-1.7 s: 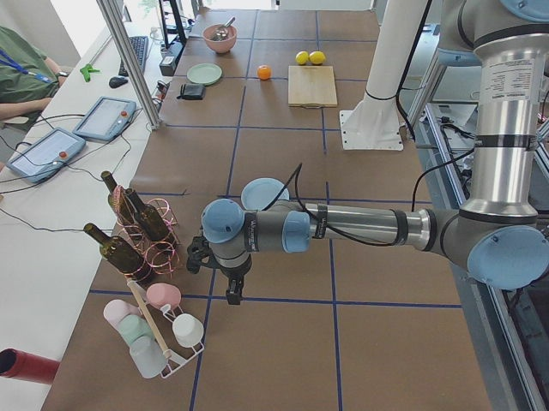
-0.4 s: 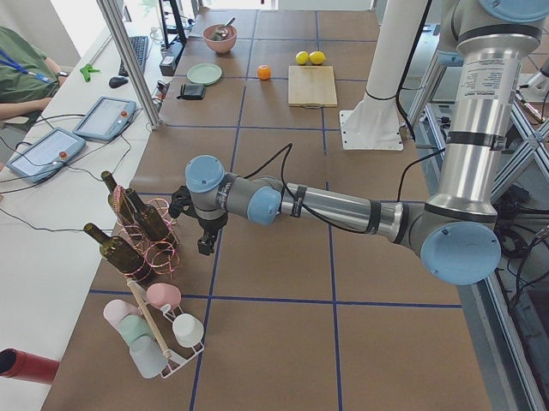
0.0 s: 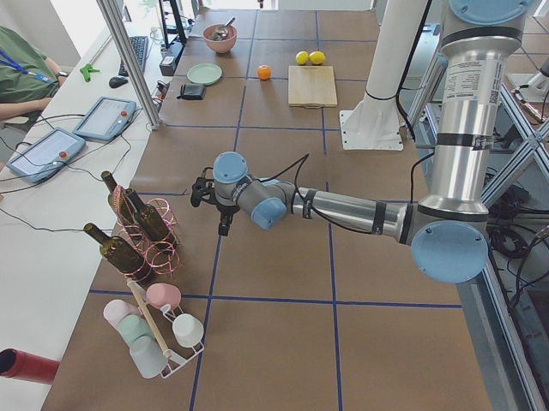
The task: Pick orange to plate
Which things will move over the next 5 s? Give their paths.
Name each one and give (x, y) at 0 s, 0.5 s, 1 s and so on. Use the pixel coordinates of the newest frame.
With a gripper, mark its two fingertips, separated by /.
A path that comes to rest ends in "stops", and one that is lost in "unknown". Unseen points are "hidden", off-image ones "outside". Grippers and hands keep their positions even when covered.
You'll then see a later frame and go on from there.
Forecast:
light blue plate: (265, 198) (265, 198) (265, 198) (265, 198) (265, 198) (265, 200) (264, 200) (265, 193) (256, 171) (254, 145) (260, 124)
robot's left gripper: (225, 232)/(231, 208) (244, 225)/(247, 203) (255, 223)/(257, 203) (258, 225)/(259, 208) (260, 224)/(262, 211) (262, 221)/(262, 215) (266, 218)/(266, 218) (266, 211)/(266, 210) (257, 189)/(257, 188) (253, 150)/(253, 149) (264, 134)/(264, 133)

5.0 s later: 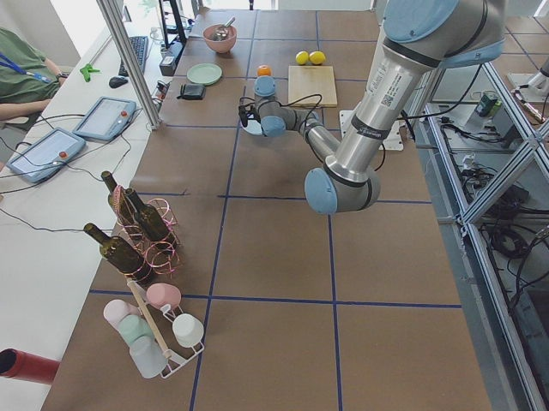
orange fruit: (264, 73) (264, 73) (264, 73) (264, 73) (264, 73) (264, 73) (264, 73) (264, 73) (262, 72) (260, 78) (261, 95)
robot's left gripper: (265, 134)/(265, 134) (265, 139)/(264, 134) (254, 145)/(252, 127) (245, 146)/(245, 128) (235, 149)/(237, 130) (234, 149)/(237, 130) (235, 150)/(237, 132) (236, 152)/(238, 133) (233, 154)/(237, 136) (221, 171)/(231, 153) (214, 206)/(229, 188)
robot's right gripper: (252, 12)/(252, 7) (254, 19)/(254, 14) (255, 35)/(256, 29) (260, 58)/(260, 50) (265, 70)/(264, 61) (265, 74)/(264, 65) (264, 78)/(263, 68) (263, 79)/(262, 70) (262, 77)/(261, 69) (258, 80)/(258, 73) (260, 100)/(259, 92)

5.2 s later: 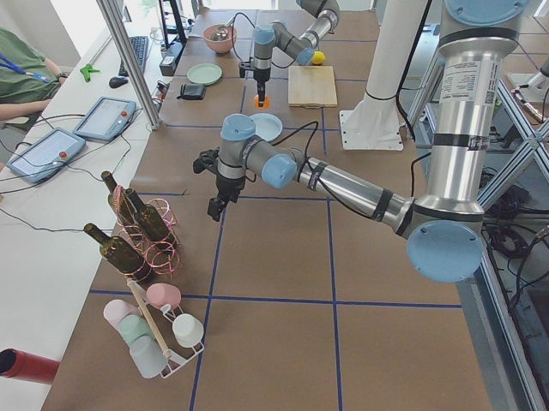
orange fruit: (262, 102) (261, 111) (261, 120) stops
robot's left gripper: (216, 220)/(232, 203) (210, 240)/(227, 221) (208, 245)/(225, 226) (210, 248)/(227, 228) (212, 252)/(228, 231) (213, 260)/(228, 238) (225, 291)/(239, 263) (229, 308)/(240, 277) (228, 307)/(239, 276) stops
robot's right gripper: (261, 107)/(260, 99) (262, 120)/(261, 111) (260, 128)/(259, 118) (259, 128)/(258, 116) (248, 104)/(248, 92) (246, 62)/(244, 52) (247, 30)/(243, 22) (256, 17)/(252, 11) (263, 15)/(261, 9) (265, 14)/(264, 8) (262, 9)/(263, 3)

